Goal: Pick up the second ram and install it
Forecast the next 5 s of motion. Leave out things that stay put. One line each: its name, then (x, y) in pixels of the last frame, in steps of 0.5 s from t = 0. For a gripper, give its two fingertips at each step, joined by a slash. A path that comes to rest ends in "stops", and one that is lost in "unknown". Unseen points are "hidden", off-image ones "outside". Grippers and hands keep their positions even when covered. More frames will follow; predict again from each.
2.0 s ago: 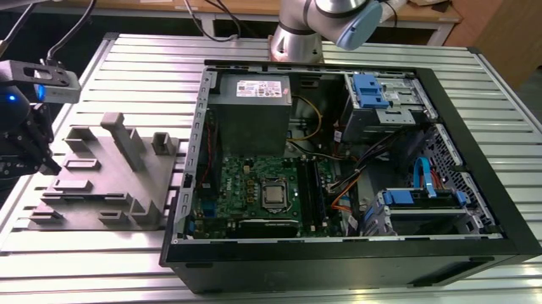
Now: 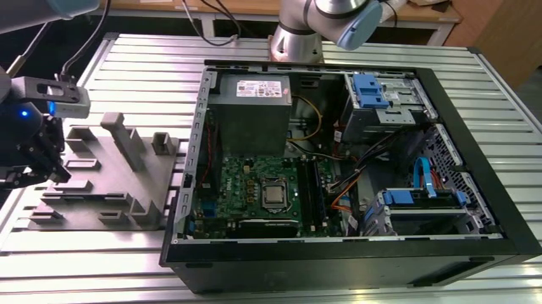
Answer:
gripper: (66, 179)/(66, 179) (69, 180)/(69, 180) (72, 182)/(72, 182) (74, 183)/(74, 183) (76, 185)/(76, 185) (74, 186)/(74, 186) (74, 187)/(74, 187) (75, 189)/(75, 189) stops

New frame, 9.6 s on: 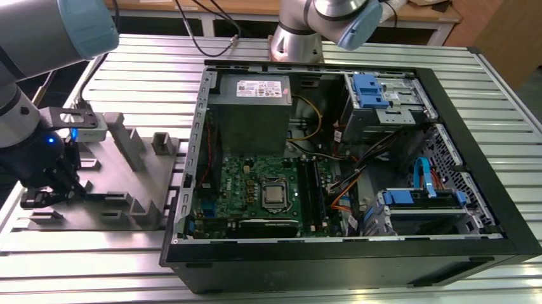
RAM stick: (85, 198) (85, 198) (85, 197) (85, 197) (84, 196) (84, 196) (83, 195) (81, 193) (78, 190) (76, 188) (73, 185)
gripper: (82, 195)/(81, 196) (82, 195)/(81, 196) (81, 195)/(81, 195) (81, 195)/(81, 195) (81, 195)/(81, 195) (81, 194)/(81, 194) (81, 194)/(81, 194) (79, 193)/(79, 193) (76, 189)/(76, 189) (72, 186)/(72, 186) (69, 183)/(69, 183)

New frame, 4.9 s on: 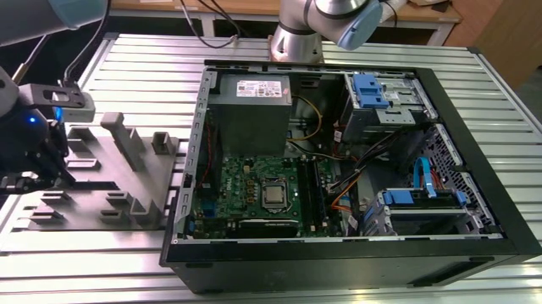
RAM stick: (74, 186) (71, 182) (68, 179) (64, 176) (61, 173) (57, 170) (53, 166) (48, 161) (42, 156) (36, 151) (31, 145)
gripper: (70, 184)/(70, 184) (67, 181)/(67, 181) (63, 177)/(63, 177) (59, 173)/(59, 173) (56, 170)/(56, 170) (53, 167)/(53, 167) (50, 164)/(50, 164) (46, 160)/(46, 160) (41, 155)/(41, 155) (35, 149)/(35, 149) (28, 142)/(28, 142)

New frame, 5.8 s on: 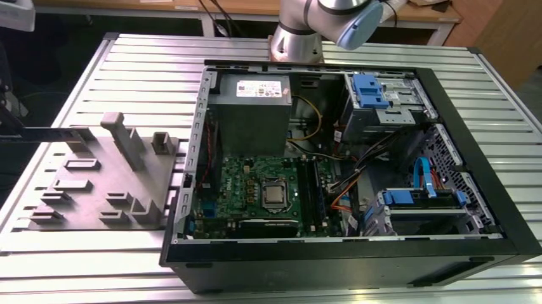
RAM stick: (20, 134) (12, 126) (5, 118) (0, 111) (0, 111) (6, 111) (14, 111) (27, 111) (40, 111) (53, 111) (66, 111)
gripper: (16, 131)/(16, 131) (8, 122)/(8, 122) outside outside outside outside (9, 106)/(9, 106) (20, 106)/(20, 106) (32, 106)/(32, 106) (46, 107)/(46, 107) (59, 107)/(59, 107)

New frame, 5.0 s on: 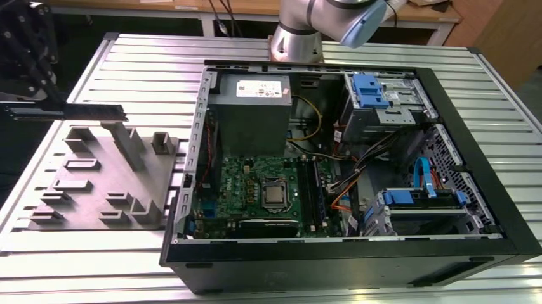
RAM stick: (66, 111) (80, 111) (94, 112) (107, 112) (121, 112) (135, 112) (148, 112) (161, 113) (174, 113) (187, 113) (197, 113)
gripper: (59, 107)/(59, 107) (73, 107)/(73, 107) (88, 107)/(88, 107) (101, 108)/(101, 108) (115, 108)/(115, 108) (129, 108)/(129, 108) (145, 108)/(145, 108) (156, 109)/(156, 109) (169, 109)/(169, 109) (182, 109)/(182, 109) (196, 109)/(196, 109)

